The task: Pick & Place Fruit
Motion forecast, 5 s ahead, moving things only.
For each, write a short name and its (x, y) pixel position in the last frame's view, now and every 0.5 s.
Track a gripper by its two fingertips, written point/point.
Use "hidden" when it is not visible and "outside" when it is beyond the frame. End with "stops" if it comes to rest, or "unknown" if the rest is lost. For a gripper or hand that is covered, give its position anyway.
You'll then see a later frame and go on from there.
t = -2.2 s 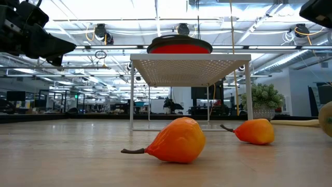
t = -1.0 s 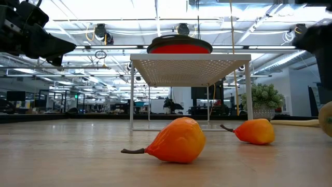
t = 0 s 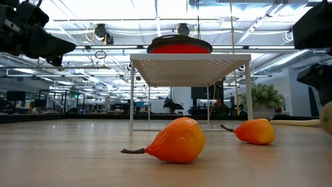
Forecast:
brown kiwi: (331, 119) (331, 119) hidden hidden hidden hidden hidden hidden hidden hidden (192, 9)
robot's right gripper: outside/(328, 110) outside outside outside outside outside outside outside outside outside outside/(198, 3)

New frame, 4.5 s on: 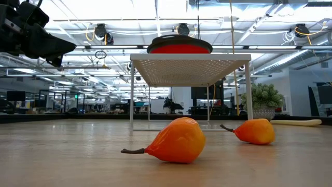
brown kiwi: hidden (192, 9) (187, 29) (186, 43) hidden hidden hidden hidden hidden hidden hidden
robot's right gripper: outside outside/(198, 3) (183, 23)/(187, 30) (180, 42)/(184, 48) (181, 44)/(185, 50) (181, 38)/(186, 46) (209, 10)/(208, 14) outside outside outside outside

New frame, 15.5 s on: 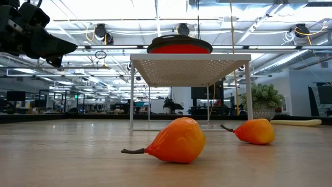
red-orange mango: hidden (201, 1) (191, 7) (188, 18) (186, 28) (187, 29) (184, 36) (182, 42) stops
robot's right gripper: outside outside outside (179, 13)/(181, 20) (182, 22)/(182, 26) (183, 25)/(183, 27) (184, 25)/(183, 27) (184, 17)/(184, 20) outside/(207, 0) outside outside

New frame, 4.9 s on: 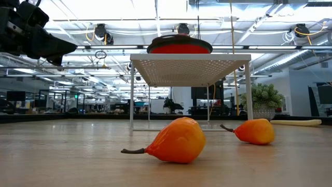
robot's right gripper: outside outside outside outside (282, 47)/(282, 47) (272, 37)/(272, 47) (270, 19)/(269, 52) (267, 39)/(270, 68) (270, 68)/(274, 91) (254, 73)/(257, 95) (248, 88)/(251, 106)

